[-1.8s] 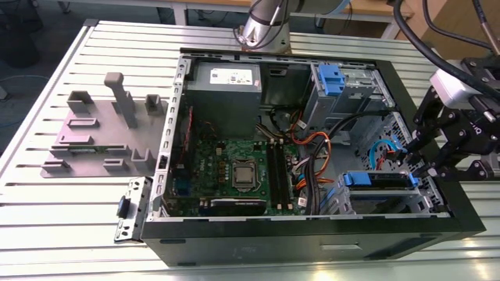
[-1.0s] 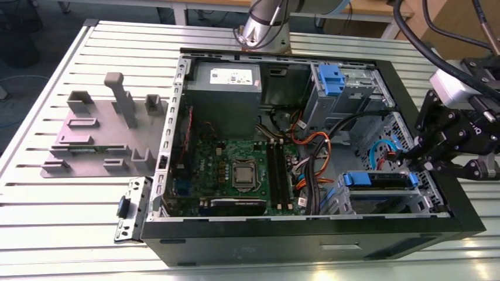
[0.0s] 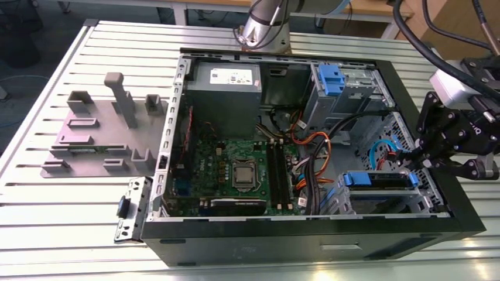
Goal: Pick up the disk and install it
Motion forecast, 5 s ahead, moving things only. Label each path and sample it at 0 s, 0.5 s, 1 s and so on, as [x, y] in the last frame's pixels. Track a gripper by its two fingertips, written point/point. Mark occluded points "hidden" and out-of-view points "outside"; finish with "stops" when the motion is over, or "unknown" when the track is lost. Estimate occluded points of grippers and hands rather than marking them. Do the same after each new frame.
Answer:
gripper: [412, 160]/[414, 165] [412, 160]/[414, 165] [409, 160]/[411, 165] [401, 160]/[402, 165] [399, 162]/[401, 167] [399, 163]/[400, 168] [399, 164]/[401, 169] [399, 165]/[401, 169] stops

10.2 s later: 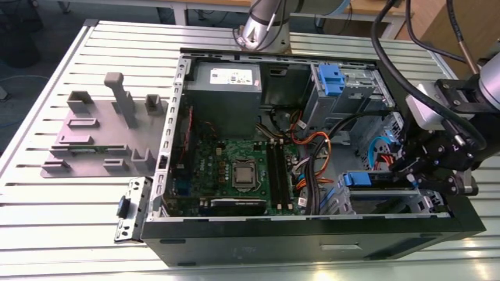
gripper: [396, 170]/[400, 179] [400, 165]/[403, 175] [401, 164]/[405, 173] [401, 170]/[401, 170] [399, 171]/[399, 171] [399, 172]/[399, 172] [399, 171]/[399, 171] [404, 167]/[404, 168] [409, 163]/[410, 163] [414, 159]/[415, 159] [417, 156]/[417, 157]

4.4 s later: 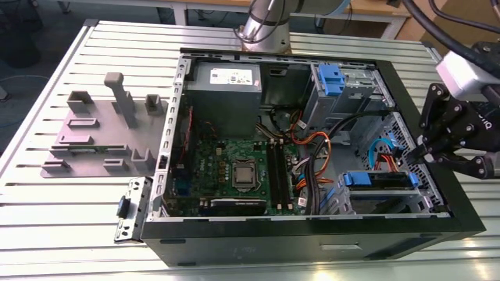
gripper: [414, 159]/[414, 159] [417, 157]/[417, 157] [417, 156]/[417, 156] [417, 156]/[417, 156] [417, 156]/[417, 157] [414, 150]/[420, 163] [412, 143]/[423, 169] [411, 142]/[423, 170] [405, 140]/[417, 168] [401, 142]/[412, 169] [398, 145]/[409, 172]

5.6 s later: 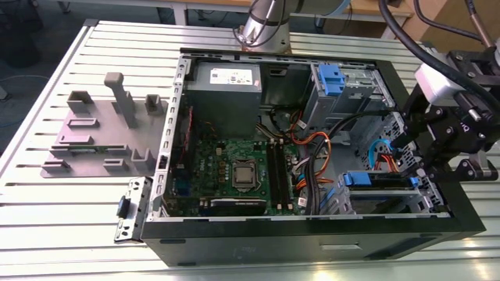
gripper: [397, 146]/[407, 173] [397, 146]/[407, 173] [397, 150]/[406, 170] [399, 157]/[402, 164] [400, 158]/[402, 162] [400, 159]/[401, 163] [398, 162]/[400, 166] [396, 163]/[397, 167] [394, 165]/[395, 168] stops

